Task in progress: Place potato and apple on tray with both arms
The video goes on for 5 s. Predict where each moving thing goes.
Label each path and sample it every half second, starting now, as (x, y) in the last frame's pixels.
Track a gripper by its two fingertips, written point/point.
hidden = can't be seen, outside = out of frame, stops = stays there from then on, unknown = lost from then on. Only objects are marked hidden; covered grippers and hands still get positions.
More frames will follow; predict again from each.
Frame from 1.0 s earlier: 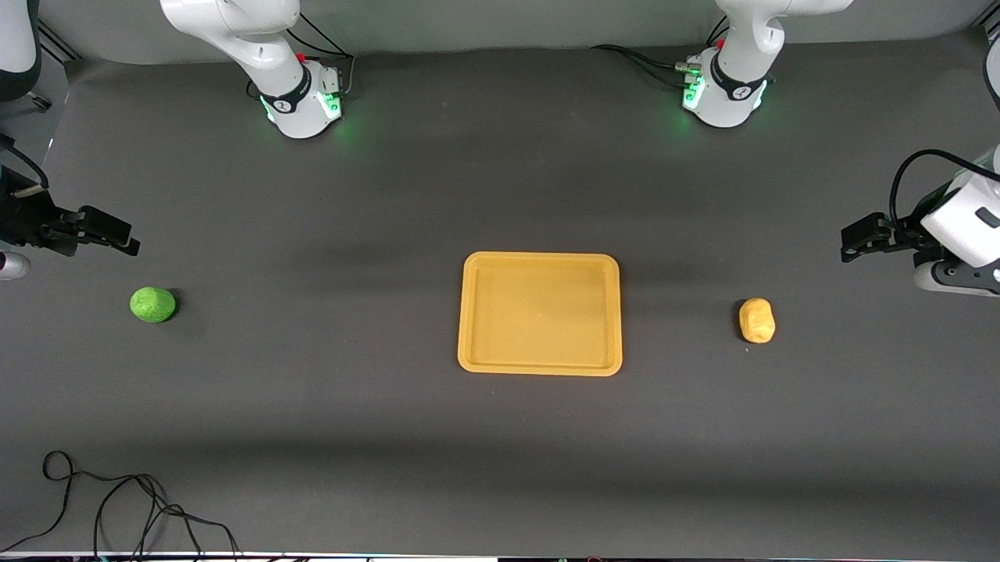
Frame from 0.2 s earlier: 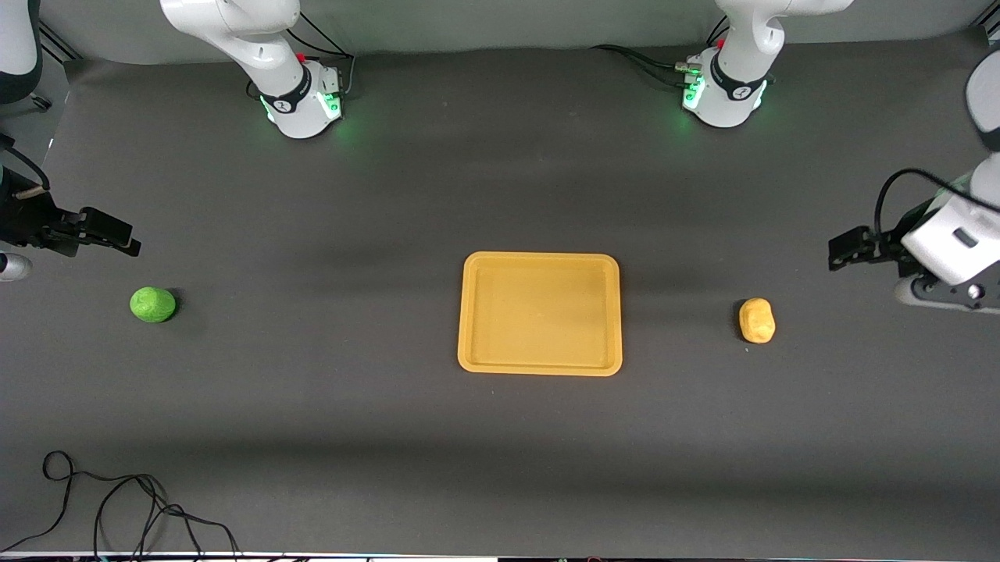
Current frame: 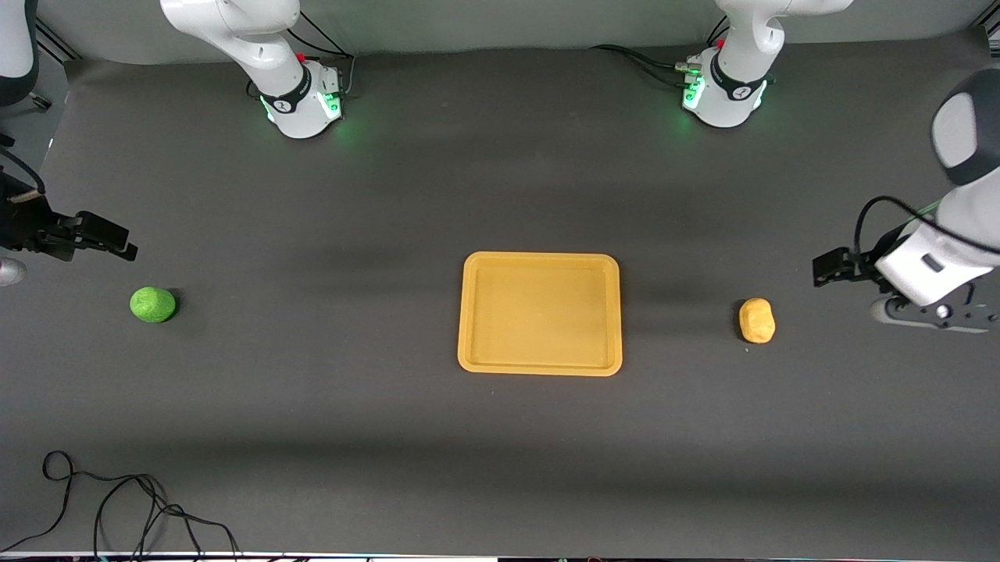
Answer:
green apple: (152, 304) (152, 304) (152, 304) (152, 304) (152, 304) (152, 304) (152, 304) (142, 307) (93, 310) (69, 290) (245, 283)
yellow potato: (756, 320) (756, 320) (756, 320) (748, 321) (687, 309) hidden hidden hidden (597, 309) stops
robot's left gripper: (818, 281)/(878, 287) (766, 310)/(816, 315) (734, 312)/(777, 318) (738, 318)/(766, 323) (699, 313)/(726, 314) (592, 301)/(618, 297) (582, 306)/(606, 301) (580, 309)/(616, 302) (629, 315)/(676, 305) (771, 266)/(832, 263) (866, 236)/(937, 235)
robot's right gripper: (75, 255)/(132, 255) (77, 257)/(134, 258) (48, 266)/(100, 266) outside/(28, 243) (39, 270)/(85, 270) (108, 299)/(145, 297) (135, 307)/(170, 304) (139, 314)/(165, 310) (76, 314)/(109, 308) (44, 294)/(86, 287) (236, 278)/(280, 277)

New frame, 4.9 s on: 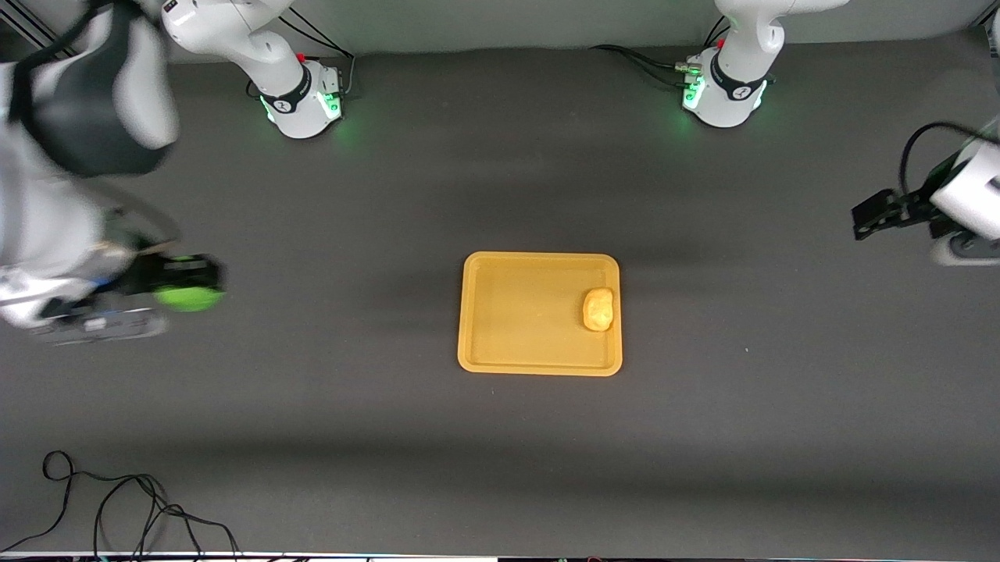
green apple: (189, 289) (428, 262) (540, 276) (538, 306) stops
robot's left gripper: (860, 234)/(930, 232) (848, 259)/(914, 260) (855, 254)/(921, 257) (849, 246)/(914, 250) stops
robot's right gripper: (178, 288)/(222, 285) (430, 253)/(471, 259) (520, 271)/(554, 278) (521, 308)/(551, 315) (518, 312)/(556, 320) (502, 275)/(549, 287) (370, 236)/(428, 247) (184, 246)/(242, 252) (103, 251)/(157, 254) (90, 254)/(145, 257) (86, 256)/(143, 256)

